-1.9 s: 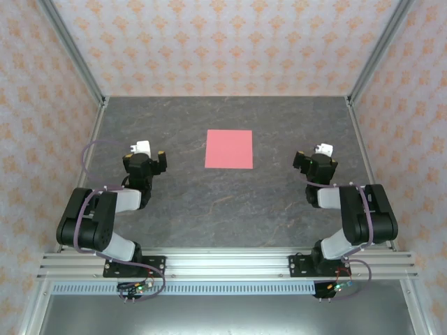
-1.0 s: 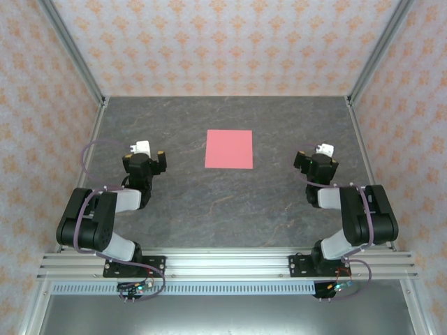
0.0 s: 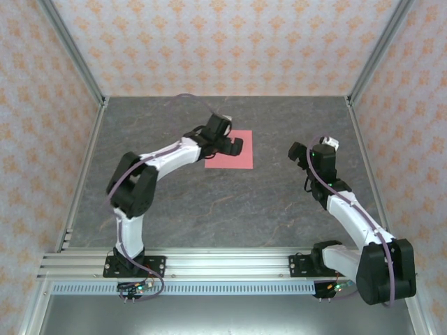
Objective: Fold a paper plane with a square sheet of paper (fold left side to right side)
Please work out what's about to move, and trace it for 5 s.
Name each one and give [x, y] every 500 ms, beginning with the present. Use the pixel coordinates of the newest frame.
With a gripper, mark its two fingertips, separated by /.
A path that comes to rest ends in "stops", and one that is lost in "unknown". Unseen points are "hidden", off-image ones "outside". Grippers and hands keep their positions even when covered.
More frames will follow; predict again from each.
pink square paper sheet: [229, 149] [229, 149] [229, 160] [230, 171] [230, 174] [230, 175] [230, 175] [230, 174] [228, 174] [226, 167] [234, 143]
robot's left gripper: [214, 139]/[236, 144] [218, 149]/[240, 154] [217, 156]/[238, 161] [218, 176]/[240, 183] [209, 175]/[231, 175] [211, 184]/[229, 180] [210, 185]/[228, 181] [212, 185]/[226, 182] [208, 184]/[222, 180] [181, 163]/[192, 155] [183, 139]/[192, 132]
robot's right gripper: [298, 146]/[319, 157] [296, 148]/[318, 160] [296, 147]/[317, 159] [292, 146]/[313, 157] [260, 145]/[280, 153] [236, 154]/[257, 158] [235, 159]/[256, 162] [229, 164]/[250, 166] [232, 171]/[242, 171] [229, 165]/[233, 167] [238, 140]/[240, 141]

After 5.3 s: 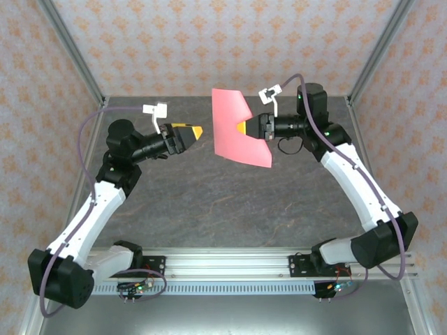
pink square paper sheet: [238, 128] [235, 133] [232, 137] [233, 140] [231, 163] [228, 179] [231, 178] [235, 177] stops
robot's left gripper: [193, 126]/[201, 129] [203, 125]/[210, 135] [210, 129]/[213, 135] [213, 134]/[213, 134] [217, 165]/[217, 165] [211, 174]/[211, 174] [214, 171]/[222, 168] [228, 173]/[237, 168] stops
robot's right gripper: [237, 128]/[238, 128] [232, 138]/[232, 137] [233, 140]/[233, 139] [238, 134]/[248, 128] [248, 145]/[262, 146] [243, 174]/[245, 174] [242, 173]/[243, 173] [240, 171]/[243, 172] [239, 155]/[246, 159] [235, 161]/[241, 164] [236, 164]/[240, 166]

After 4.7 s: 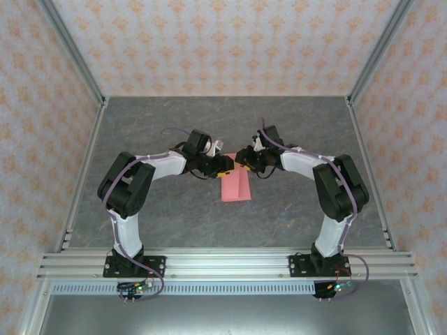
robot's left gripper: [229, 172]/[235, 169] [229, 172]/[235, 169] [220, 169]/[230, 165] [219, 175]/[230, 172] [224, 178]/[232, 175] stops
robot's right gripper: [235, 162]/[241, 165] [237, 165]/[238, 166] [241, 167]/[242, 167] [244, 168]/[245, 168] [245, 167]/[248, 168] [252, 161]/[261, 164] [254, 161]/[263, 164] [248, 165]/[249, 166] [244, 172]/[245, 172] stops

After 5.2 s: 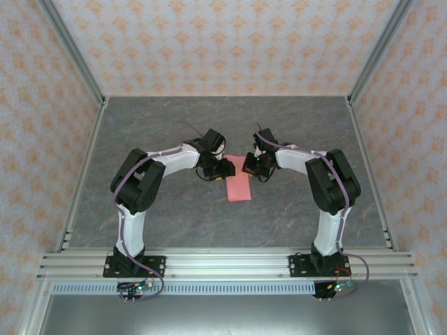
robot's left gripper: [224, 178]/[233, 176] [224, 178]/[233, 176] [224, 178]/[233, 176] [223, 178]/[233, 176] [224, 178]/[233, 176] [223, 178]/[233, 176] [221, 164]/[229, 163] [234, 173]/[237, 172] [227, 179]/[230, 178] [217, 176]/[220, 175] [235, 175]/[237, 174]
robot's right gripper: [244, 171]/[246, 172] [245, 164]/[248, 165] [248, 161]/[251, 162] [248, 160]/[252, 161] [244, 168]/[245, 168] [244, 172]/[246, 173] stops

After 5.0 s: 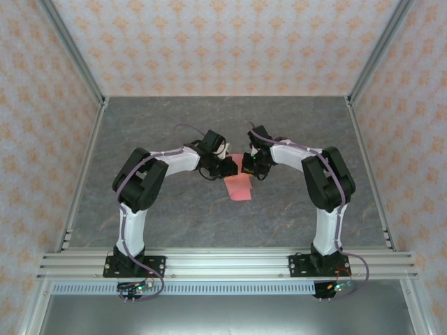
robot's left gripper: [235, 175]/[237, 174] [233, 177]/[236, 177] [233, 177]/[236, 176] [231, 183]/[234, 183] [233, 193]/[236, 194] [232, 204]/[235, 204] [234, 187]/[237, 187] [234, 188]/[236, 189] [233, 191]/[236, 192] [233, 199]/[235, 200] [230, 207]/[232, 208]
robot's right gripper: [244, 173]/[246, 173] [242, 169]/[244, 170] [238, 165]/[239, 165] stops

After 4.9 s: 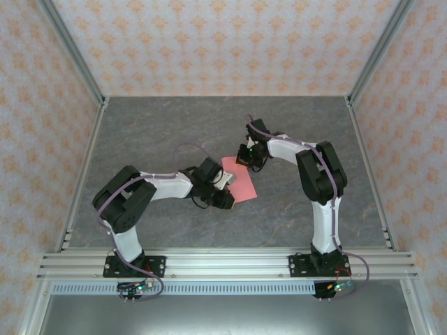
robot's left gripper: [231, 205]/[233, 206] [232, 182]/[234, 182] [238, 193]/[240, 193] [237, 192]/[239, 192] [237, 192]/[239, 192] [235, 187]/[238, 187] [234, 174]/[237, 174] [229, 176]/[232, 176] [222, 161]/[224, 160] [215, 155]/[218, 154] [211, 159]/[217, 157]
robot's right gripper: [239, 164]/[240, 164] [238, 164]/[239, 164] [238, 164]/[239, 164] [247, 151]/[252, 153] [251, 188]/[252, 188] [250, 189]/[251, 190] [251, 189]/[252, 189] [252, 189]/[253, 189] [252, 189]/[253, 189] [252, 189]/[253, 189] [253, 183]/[263, 185]

